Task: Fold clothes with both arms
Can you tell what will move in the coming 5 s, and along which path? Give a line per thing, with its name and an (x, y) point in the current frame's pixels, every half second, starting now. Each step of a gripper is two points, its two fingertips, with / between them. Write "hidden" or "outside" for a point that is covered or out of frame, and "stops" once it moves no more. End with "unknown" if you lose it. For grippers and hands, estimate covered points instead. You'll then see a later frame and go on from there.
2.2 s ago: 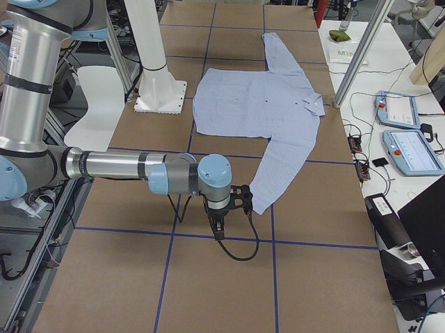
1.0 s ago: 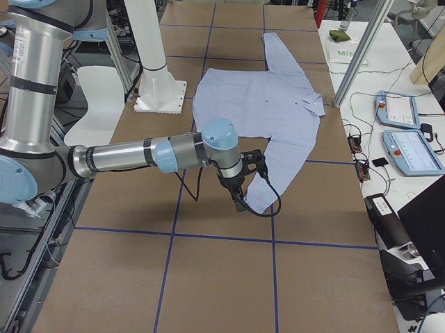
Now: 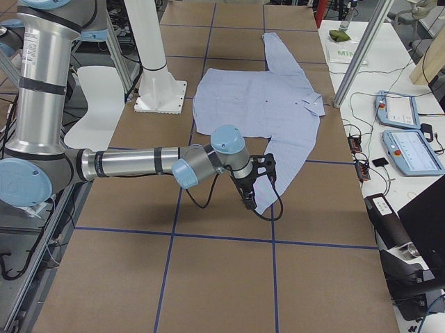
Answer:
light blue long-sleeved shirt: (264, 112) (264, 112) (264, 112) (264, 112) (264, 112) (264, 112) (264, 112) (263, 111) (263, 108) (261, 106) (260, 103)
robot's right gripper: (252, 184)/(254, 207) (256, 182)/(254, 202) (253, 187)/(251, 205) (250, 193)/(249, 206) (249, 195)/(247, 209) (248, 195)/(247, 207) (249, 196)/(248, 202) (253, 187)/(253, 187) (272, 144)/(272, 144) (283, 97)/(283, 97) (280, 73)/(280, 73)

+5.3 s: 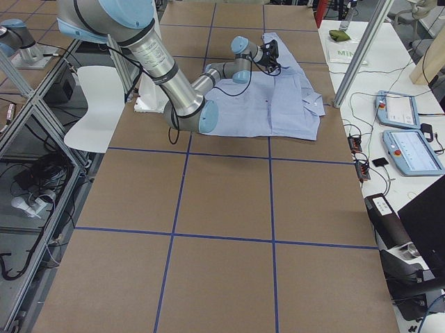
robot's left gripper: outside outside outside outside outside/(261, 5) (268, 16)/(264, 22) (268, 26)/(266, 31) (267, 32)/(266, 35) (266, 35)/(265, 38) stops
robot's right gripper: (279, 67)/(279, 67) (275, 67)/(275, 67) (275, 62)/(275, 70) (283, 71)/(283, 82) (286, 87)/(288, 101) (288, 115)/(294, 132) (285, 139)/(294, 157) (284, 142)/(293, 162) stops

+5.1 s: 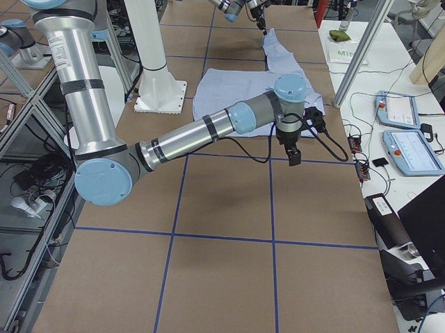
robot's left gripper: (267, 36)/(267, 36) (277, 39)/(277, 39) (279, 58)/(279, 58) (277, 76)/(277, 76) (272, 86)/(272, 87) (265, 96)/(265, 96) (258, 100)/(254, 104) (253, 88)/(245, 93) (246, 68)/(237, 73) (237, 54)/(232, 59) (224, 58)/(222, 64)
robot's right gripper: (282, 145)/(291, 165) (282, 146)/(291, 165) (281, 147)/(290, 167) (281, 147)/(289, 167) (281, 148)/(289, 168) (280, 149)/(288, 169) (280, 147)/(288, 167) (268, 130)/(273, 150) (249, 120)/(250, 139) (226, 116)/(224, 133) (213, 119)/(210, 134)

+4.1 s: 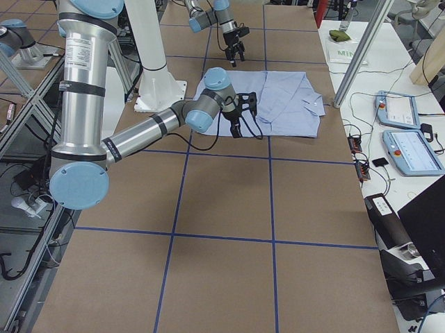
robot's left gripper: (244, 63)/(236, 69) (234, 54)/(230, 59) (221, 60)/(219, 65) (215, 66)/(214, 69) (214, 67)/(213, 71) (212, 68)/(211, 71) (210, 69)/(209, 72) stops
robot's right gripper: (241, 118)/(242, 137) (220, 117)/(218, 133) (212, 119)/(210, 134) stops

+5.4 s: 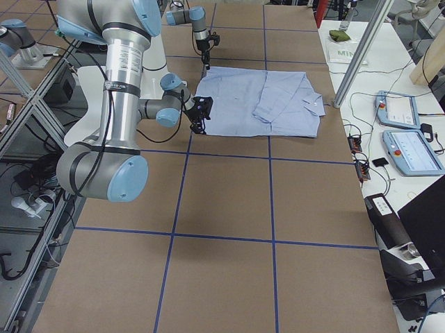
robot's left gripper: (209, 71)/(209, 71) (210, 70)/(210, 70) (211, 70)/(211, 70) (210, 70)/(210, 70) (211, 70)/(211, 70) (211, 69)/(211, 69) (211, 68)/(211, 68) (206, 53)/(206, 53) (207, 42)/(207, 42) (235, 53)/(235, 53) (257, 47)/(257, 47)
robot's right gripper: (209, 120)/(205, 134) (203, 128)/(201, 134) (203, 127)/(201, 133) (202, 128)/(199, 134) (200, 129)/(198, 135) (199, 130)/(198, 133) (199, 131)/(199, 131) (190, 106)/(190, 106) (194, 90)/(194, 90) (221, 90)/(220, 90) (253, 100)/(253, 100)

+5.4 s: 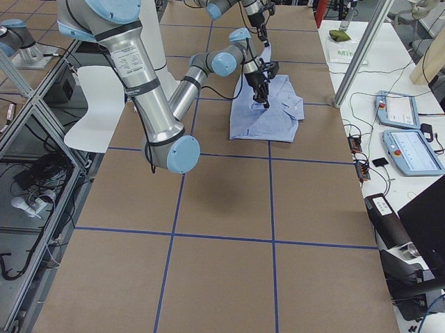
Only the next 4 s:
robot's left gripper: (270, 49)/(270, 49) (279, 65)/(279, 65) (284, 73)/(284, 74) (287, 71)/(287, 71) (288, 70)/(288, 70) (288, 66)/(285, 70) (270, 58)/(265, 64) (254, 66)/(249, 72) (248, 73)/(245, 77)
robot's right gripper: (269, 109)/(269, 109) (279, 116)/(279, 116) (289, 125)/(289, 125) (293, 129)/(293, 129) (293, 132)/(293, 133) (292, 125)/(292, 132) (289, 117)/(290, 130) stops

